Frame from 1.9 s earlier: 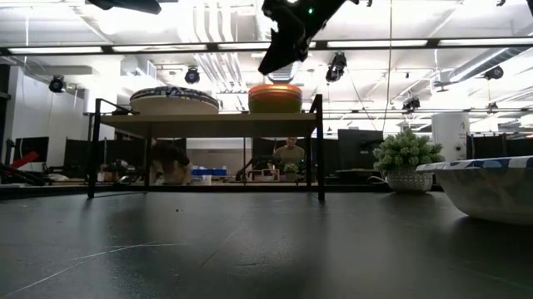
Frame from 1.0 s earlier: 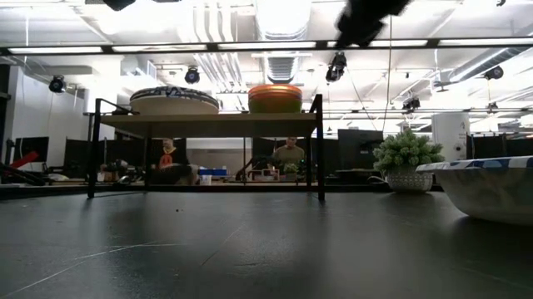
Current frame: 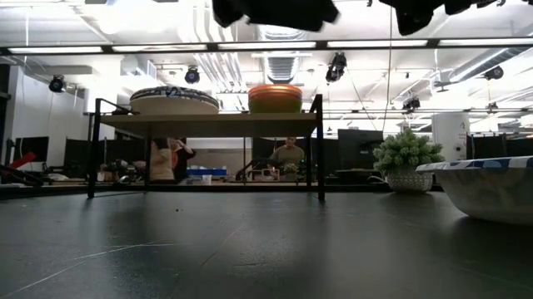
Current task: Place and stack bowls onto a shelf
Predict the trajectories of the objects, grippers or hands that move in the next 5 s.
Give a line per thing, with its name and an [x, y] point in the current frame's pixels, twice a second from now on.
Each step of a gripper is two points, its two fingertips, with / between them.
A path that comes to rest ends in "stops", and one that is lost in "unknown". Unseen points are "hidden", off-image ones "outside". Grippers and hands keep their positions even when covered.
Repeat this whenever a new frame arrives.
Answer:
blue-patterned white paper bowl: [526, 189] [526, 189] [526, 189] [526, 189] [527, 189] [529, 188] [517, 186] [488, 183] [451, 188] [424, 187] [347, 151]
left gripper: [318, 30]/[337, 18] [347, 82]/[376, 76] [376, 125]/[410, 121] [401, 146]/[439, 138] [407, 169]/[445, 159] [419, 183]/[454, 172] [419, 179]/[441, 170] [399, 169]/[413, 163] [336, 170]/[358, 164] [322, 172]/[343, 166] [294, 139]/[307, 132]

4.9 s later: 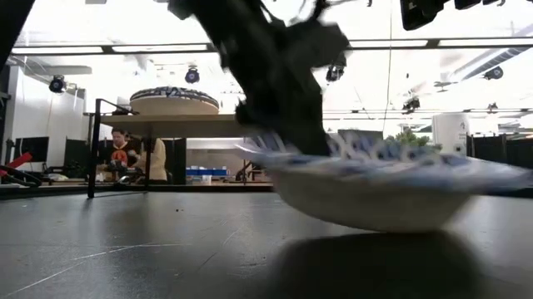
blue-patterned white paper bowl: [376, 179] [232, 37] [180, 42] [173, 66] [170, 79] [172, 94] stops
left gripper: [313, 166]/[327, 158] [220, 31]/[228, 29] [160, 34]/[166, 32] [157, 54]/[163, 54] [161, 56]/[167, 57] [153, 55]/[159, 56] [137, 81]/[143, 81] [143, 67]/[149, 66] [150, 54]/[155, 51] [148, 52]/[153, 48] [136, 65]/[139, 61]

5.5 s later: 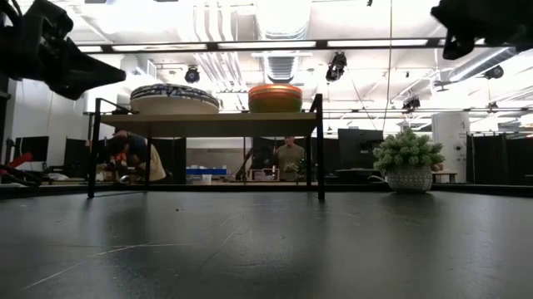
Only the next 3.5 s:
left gripper: [123, 79]/[126, 74] [125, 88]/[127, 83] [126, 96]/[128, 91] stops
right gripper: [431, 9]/[432, 14] [428, 48]/[430, 52] [419, 66]/[418, 74] stops

